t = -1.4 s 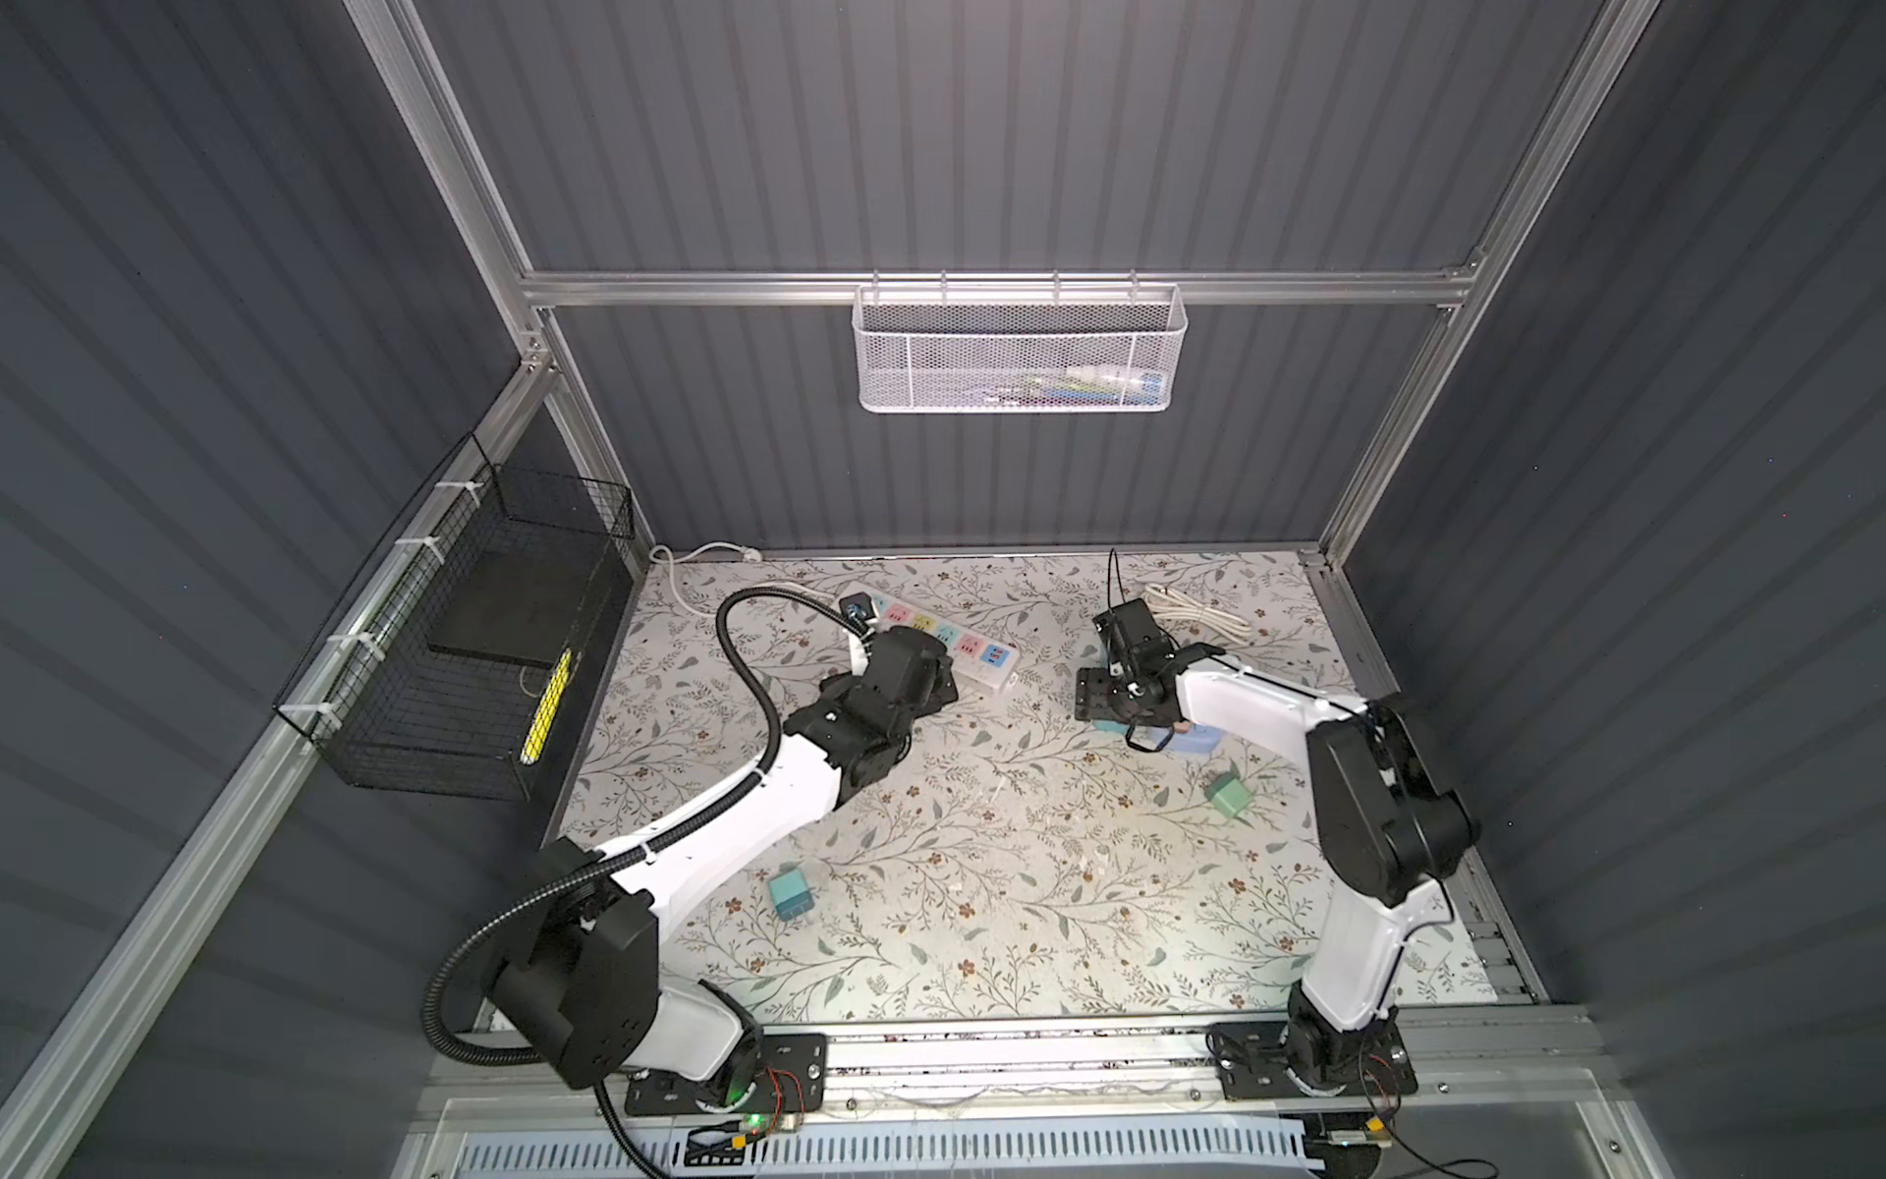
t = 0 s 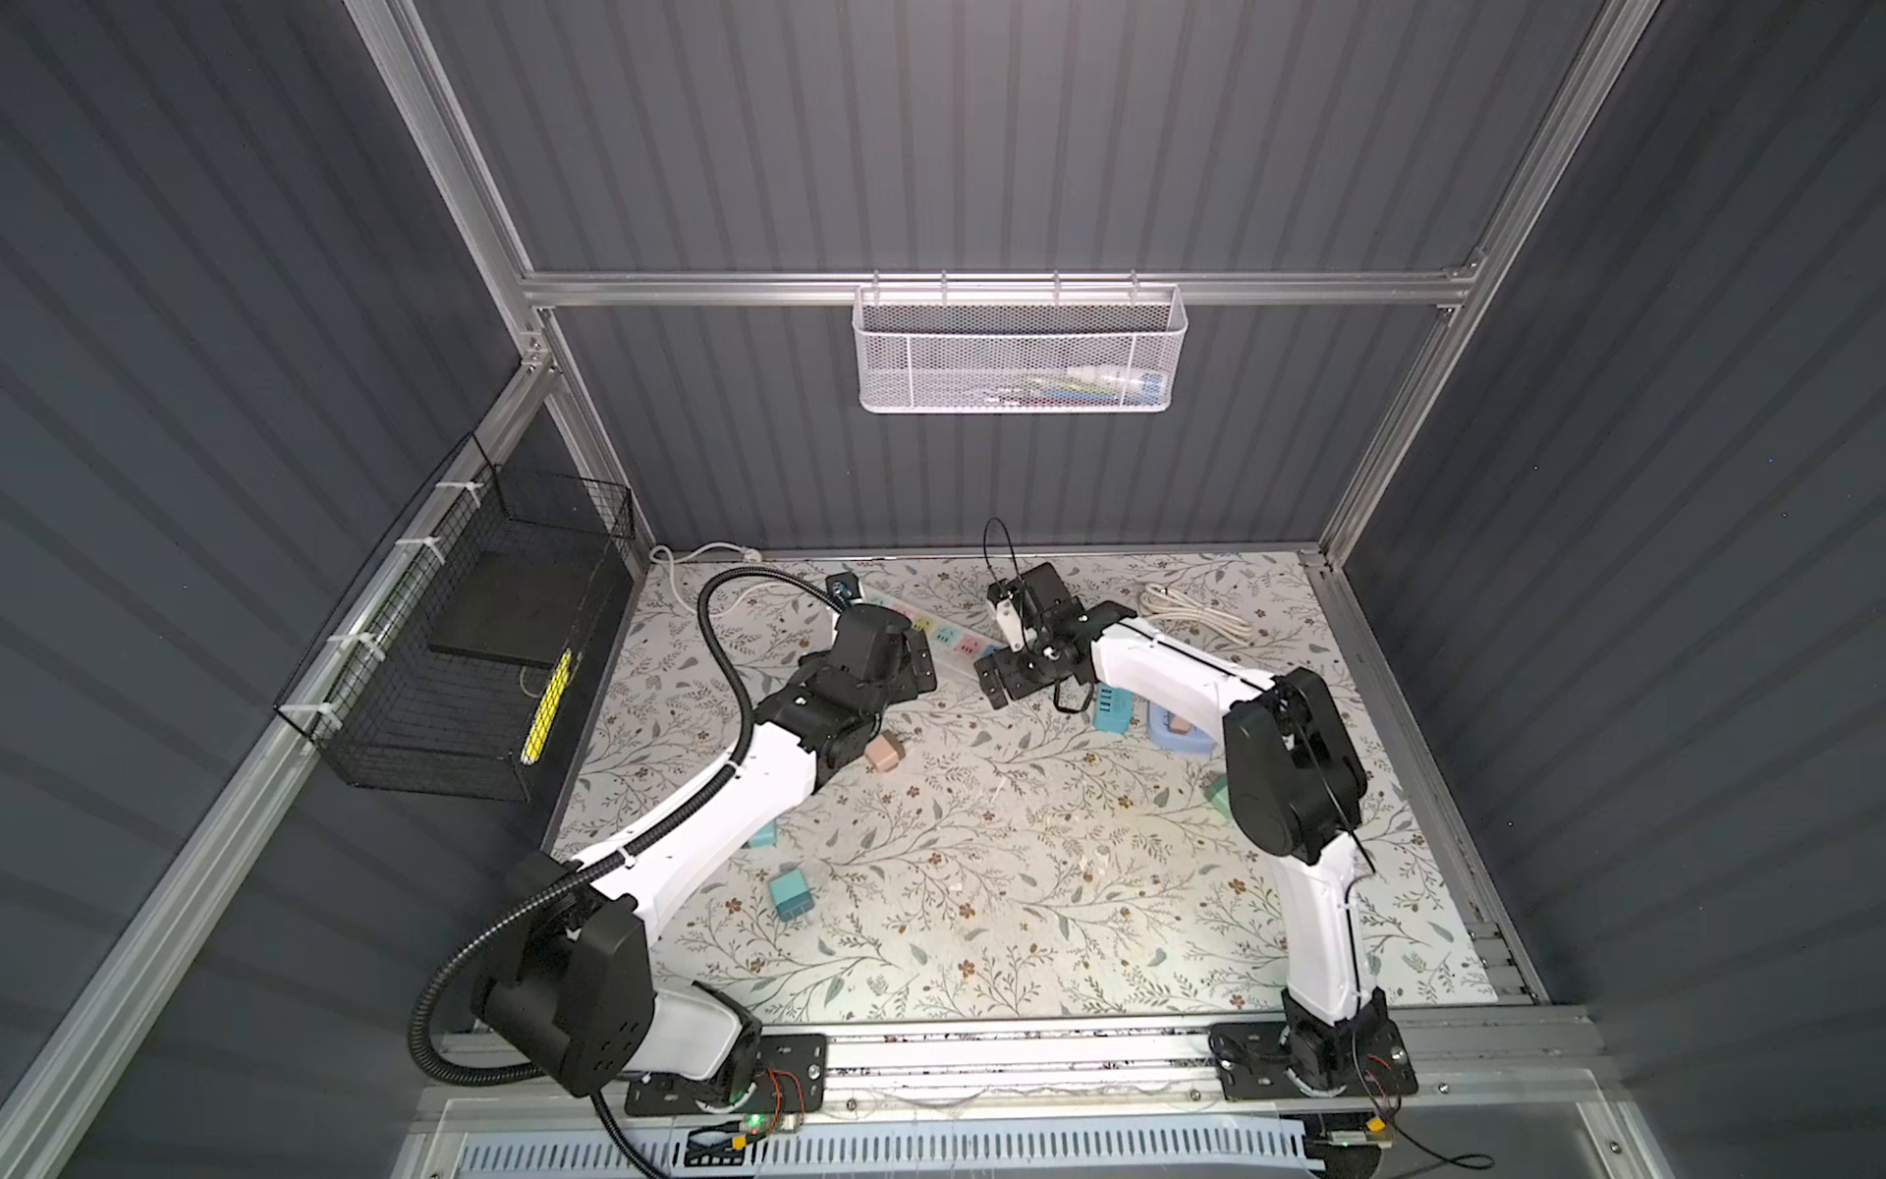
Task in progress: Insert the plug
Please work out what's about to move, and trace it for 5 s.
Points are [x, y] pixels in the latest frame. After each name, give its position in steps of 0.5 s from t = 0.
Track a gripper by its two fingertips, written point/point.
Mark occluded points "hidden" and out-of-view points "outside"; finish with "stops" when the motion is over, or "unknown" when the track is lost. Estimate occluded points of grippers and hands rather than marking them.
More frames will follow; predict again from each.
white power strip with coloured sockets: [943, 640] [943, 640] [943, 640] [943, 640] [937, 636] [932, 632] [937, 640] [981, 719] [993, 740] stops
robot's left gripper: [839, 659]/[914, 644] [846, 668]/[921, 656] [847, 666]/[922, 654] [845, 664]/[921, 654] [844, 665]/[919, 655] [843, 665]/[918, 655] [841, 662]/[917, 651] [833, 657]/[910, 645] [823, 677]/[899, 667] [766, 768]/[831, 744] [756, 876]/[813, 854]
robot's right gripper: [980, 689]/[1036, 662] [961, 684]/[1010, 657] [960, 698]/[1009, 669] [972, 653]/[1023, 630] [946, 671]/[992, 648] [929, 699]/[972, 671] [954, 718]/[1000, 696] [986, 810]/[1042, 796] [1006, 754]/[1078, 740] [1119, 733]/[1178, 738] [1098, 735]/[1141, 736]

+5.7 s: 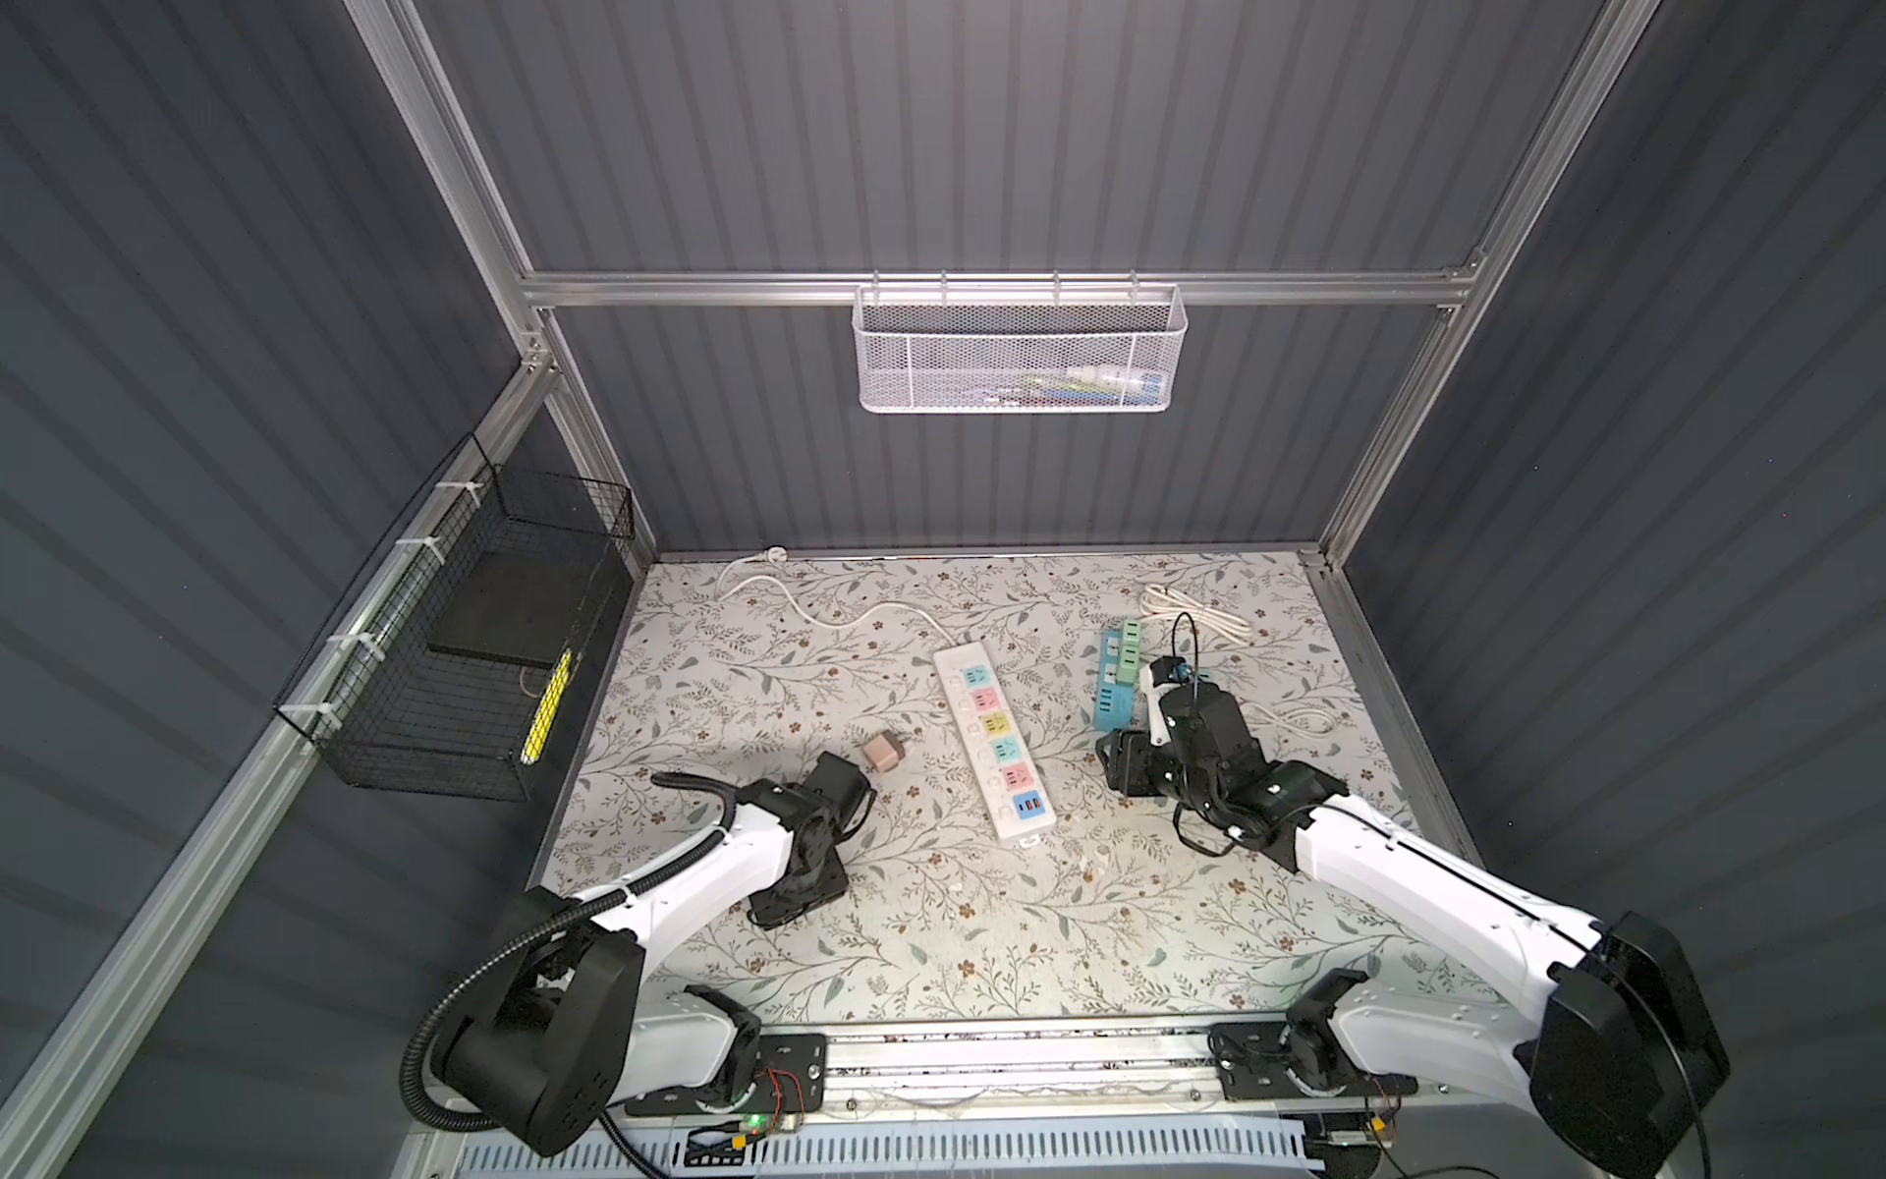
robot's left gripper: [777, 911]/[815, 893] [782, 907]/[819, 892] [783, 898]/[822, 884] [782, 899]/[818, 885] [814, 872]/[846, 863] [908, 835]/[938, 843] [905, 842]/[936, 853] [938, 778]/[967, 790] [993, 728]/[1021, 746] stops
robot's right gripper: [1098, 746]/[1140, 746] [1088, 738]/[1129, 738] [1089, 747]/[1131, 749] [1084, 750]/[1126, 750] [1089, 748]/[1131, 748] [1102, 755]/[1146, 756] [1104, 757]/[1148, 758] [1089, 750]/[1129, 748] [1071, 726]/[1103, 719] [1029, 725]/[1055, 718] [1011, 721]/[1032, 717]

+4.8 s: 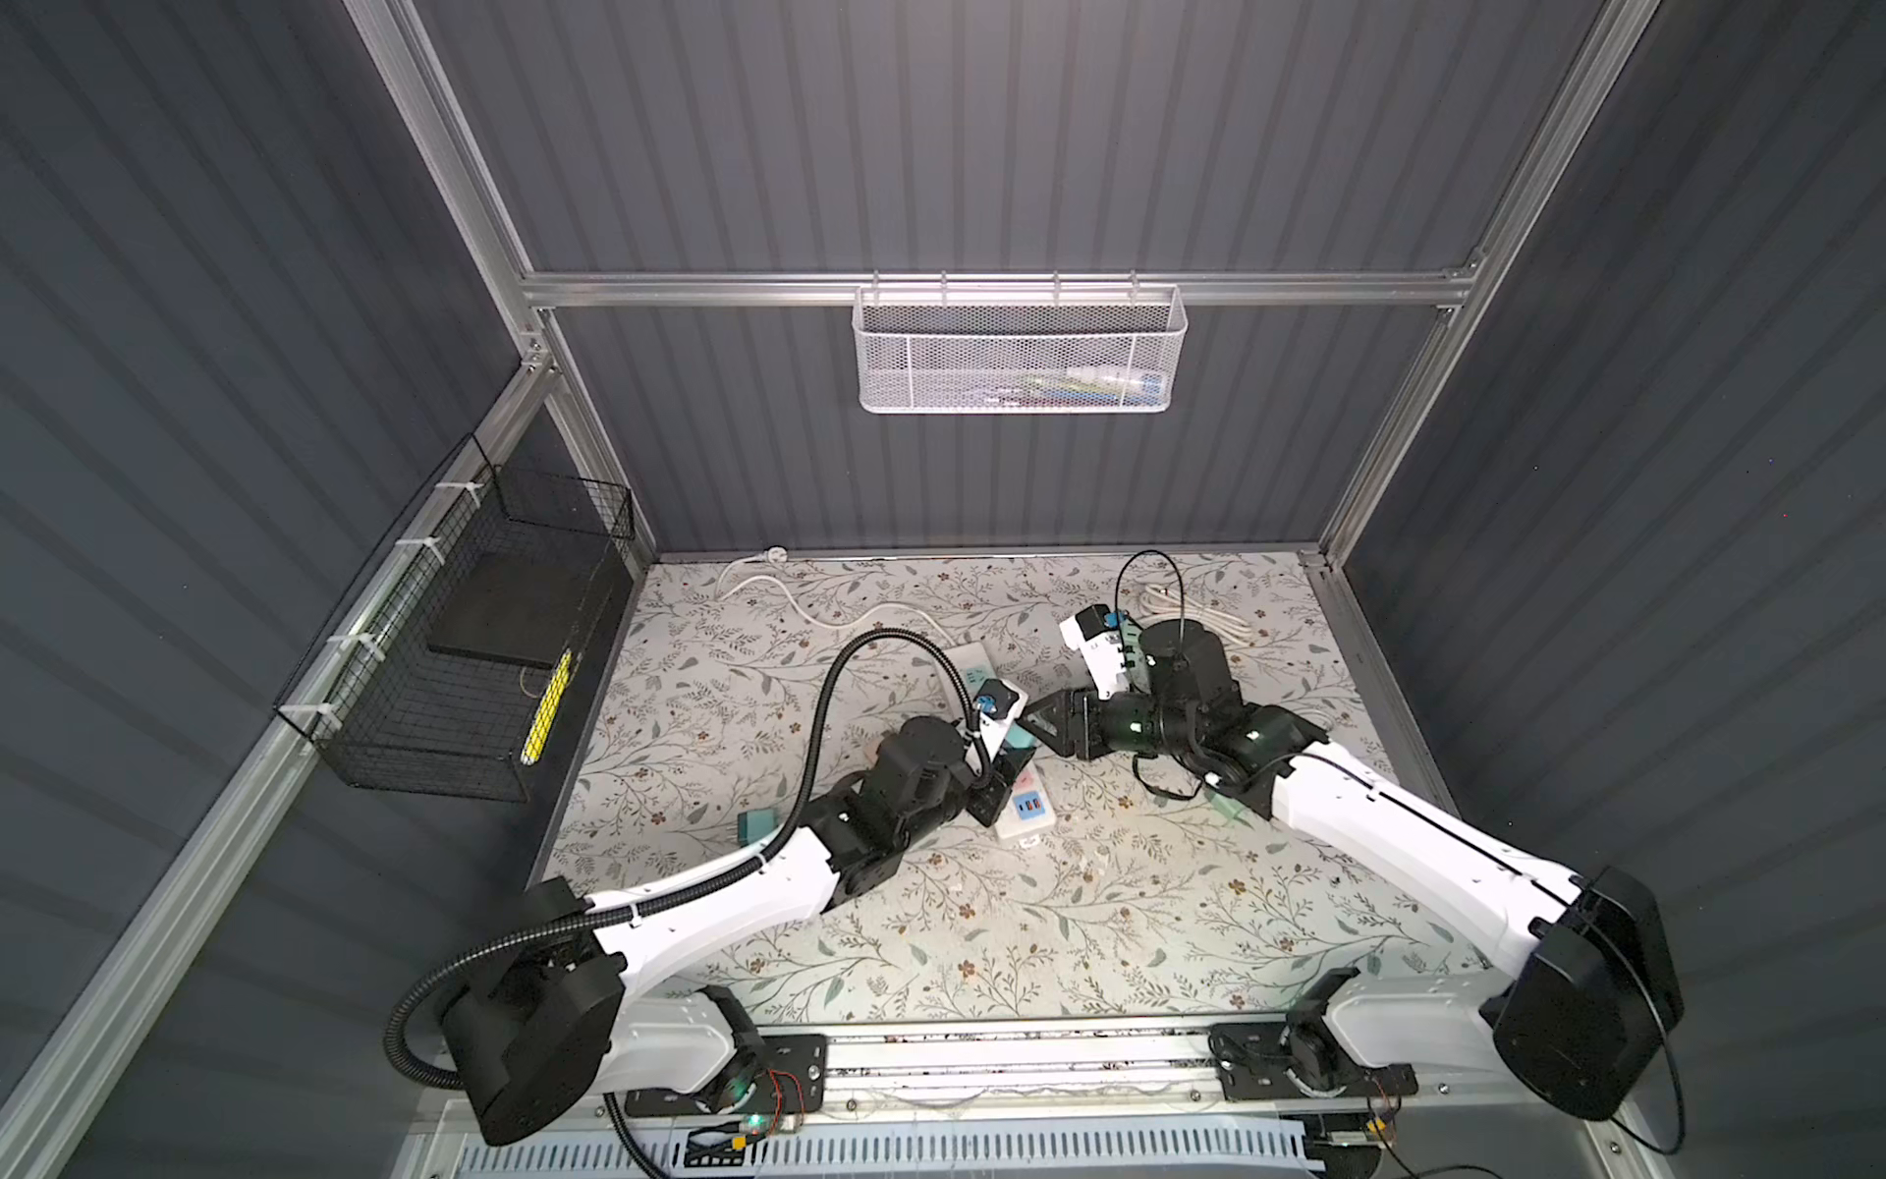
teal plug: [1020, 737] [1023, 726] [1027, 715] [1030, 700] [1028, 693] [1002, 672] [981, 675] hidden hidden hidden hidden
robot's left gripper: [1006, 729]/[1033, 751] [1005, 729]/[1032, 750] [960, 696]/[1023, 732] [890, 601]/[977, 609] [844, 626]/[920, 616] stops
robot's right gripper: [1016, 718]/[1039, 712] [1010, 724]/[1026, 721] [1016, 713]/[1031, 710] [1024, 689]/[1041, 685] [1021, 686]/[1039, 682] [993, 662]/[1011, 657] [976, 663]/[993, 658] [968, 655]/[984, 650] stops

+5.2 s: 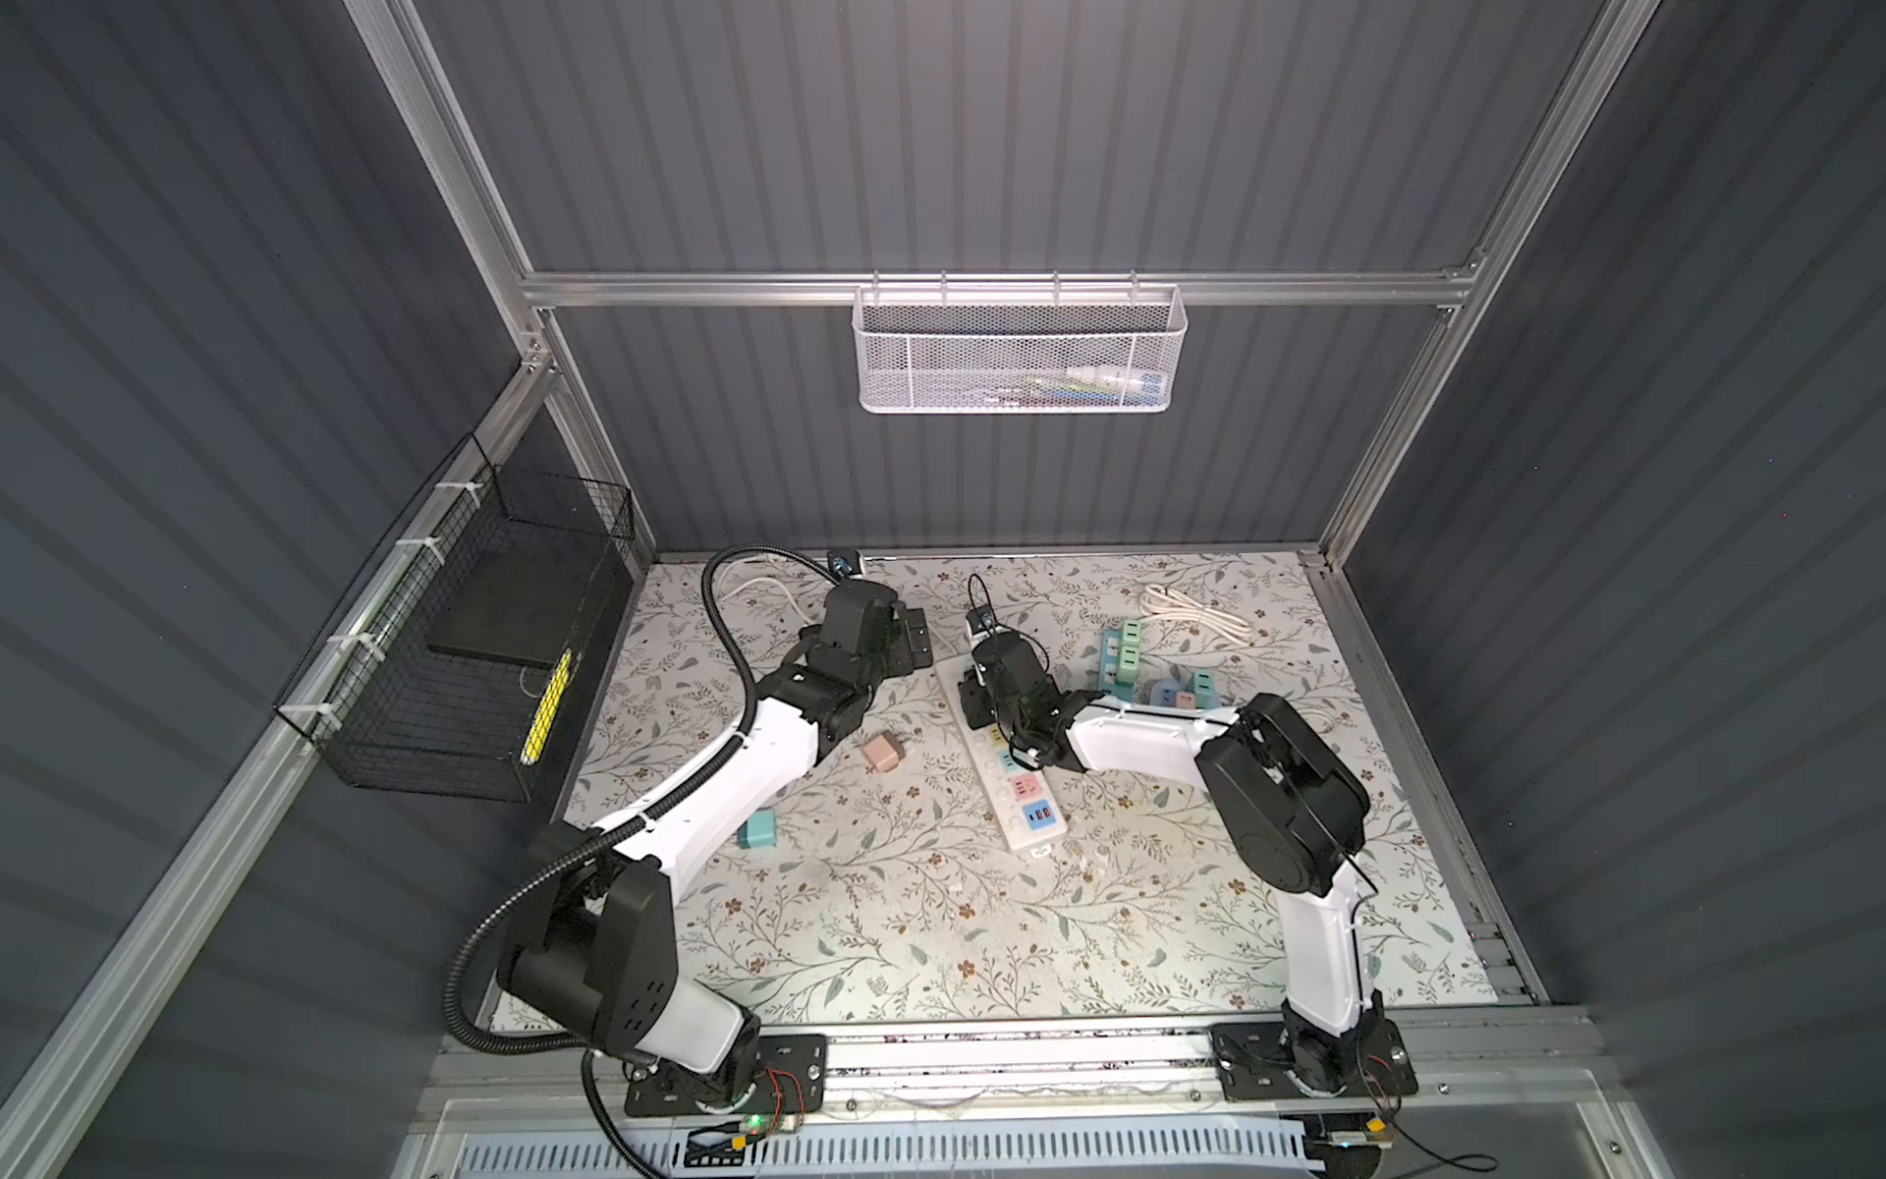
robot's left gripper: [839, 632]/[914, 620] [840, 632]/[914, 620] [840, 633]/[914, 621] [840, 635]/[914, 622] [840, 635]/[914, 622] [840, 634]/[914, 622] [840, 634]/[914, 622] [840, 634]/[914, 622] [838, 638]/[911, 626] [826, 677]/[897, 662] [849, 737]/[916, 727]
robot's right gripper: [967, 677]/[984, 671] [965, 677]/[983, 671] [963, 679]/[980, 673] [961, 686]/[984, 679] [961, 706]/[1002, 693] [964, 661]/[1005, 651] [973, 677]/[1011, 669] [976, 676]/[1013, 670] [980, 657]/[1027, 648] [1042, 717]/[1096, 709] [1076, 751]/[1136, 745]

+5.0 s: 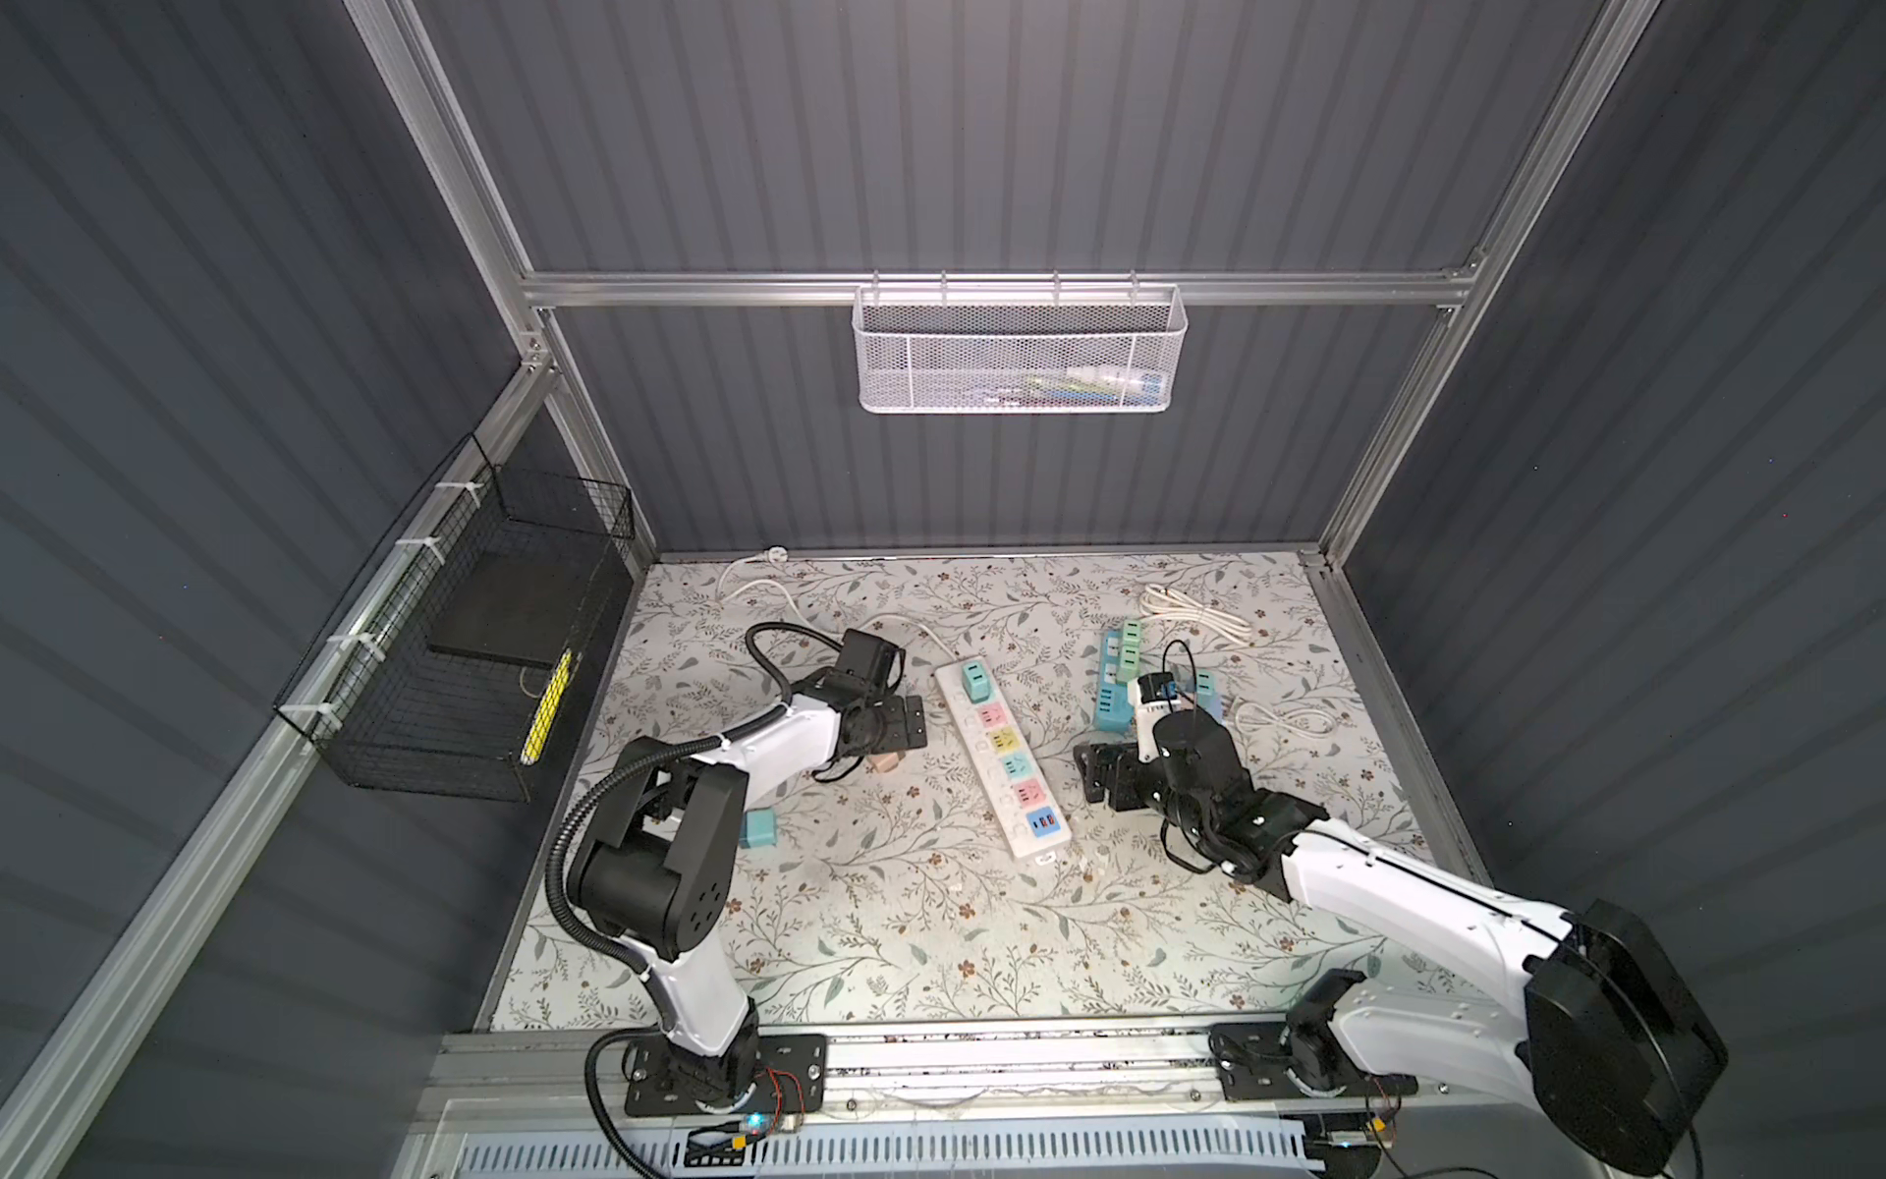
pink plug: [881, 752] hidden hidden [925, 749] [925, 749] [916, 758] hidden hidden hidden [919, 758] hidden
robot's left gripper: [849, 737]/[916, 727] [876, 755]/[935, 743] [922, 767]/[980, 759] [896, 706]/[959, 705] [891, 712]/[949, 721] [885, 732]/[927, 737] [860, 780]/[893, 778] [891, 790]/[928, 782] [930, 746]/[969, 739] [888, 714]/[934, 711] [893, 740]/[941, 741]

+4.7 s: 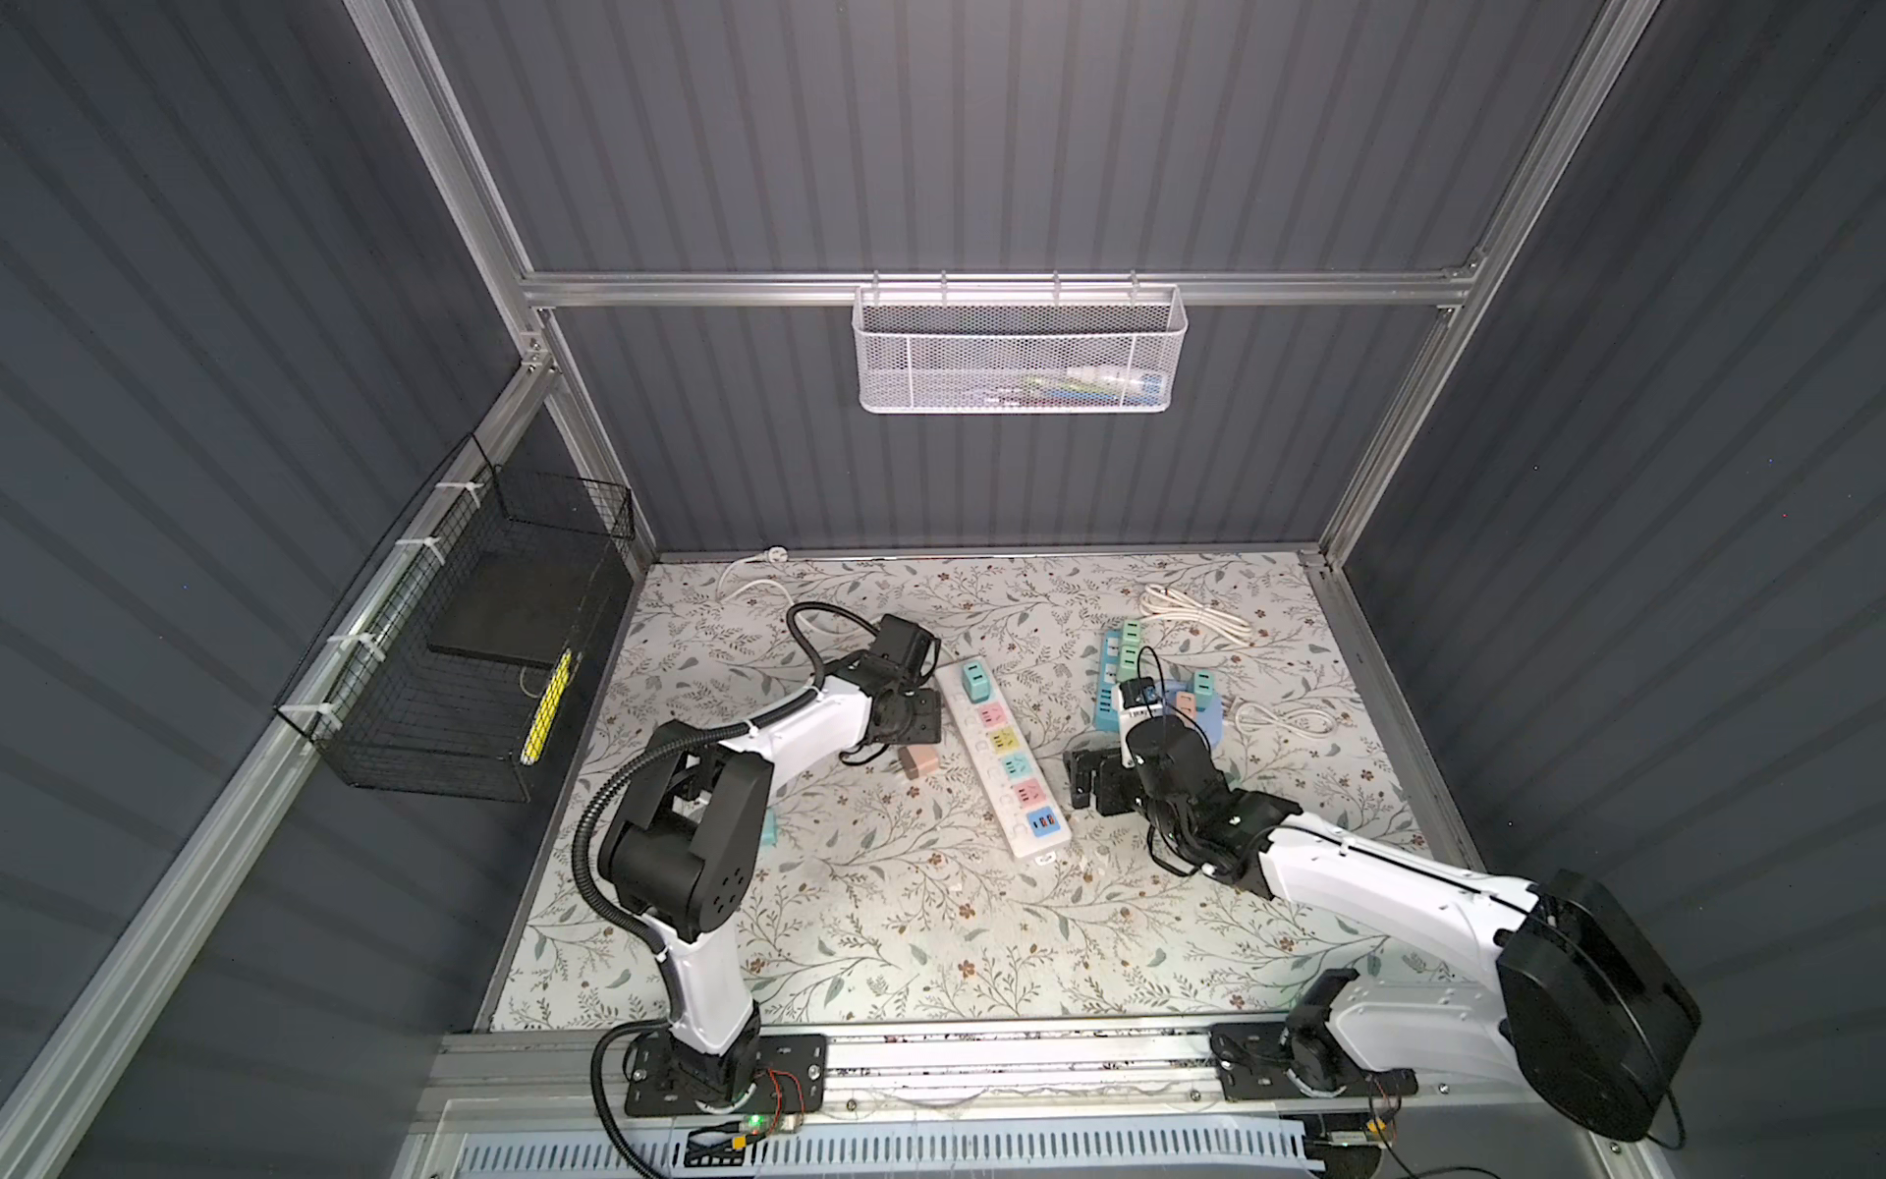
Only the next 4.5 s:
pink plug: [919, 758] hidden hidden hidden hidden hidden [1022, 747] stops
robot's left gripper: [887, 724]/[934, 724] [900, 747]/[947, 748] [912, 763]/[960, 764] [897, 755]/[942, 767] [910, 761]/[938, 769] [946, 740]/[974, 752] [1002, 747]/[1029, 768] [1011, 736]/[1037, 759] stops
robot's right gripper: [1066, 757]/[1134, 746] [1063, 759]/[1132, 748] [1063, 759]/[1132, 748] [1062, 760]/[1131, 749] [1062, 760]/[1131, 748] [1064, 759]/[1133, 747] [1076, 720]/[1139, 716] [1041, 722]/[1077, 715] [1022, 741]/[1041, 734] [1016, 741]/[1027, 738]

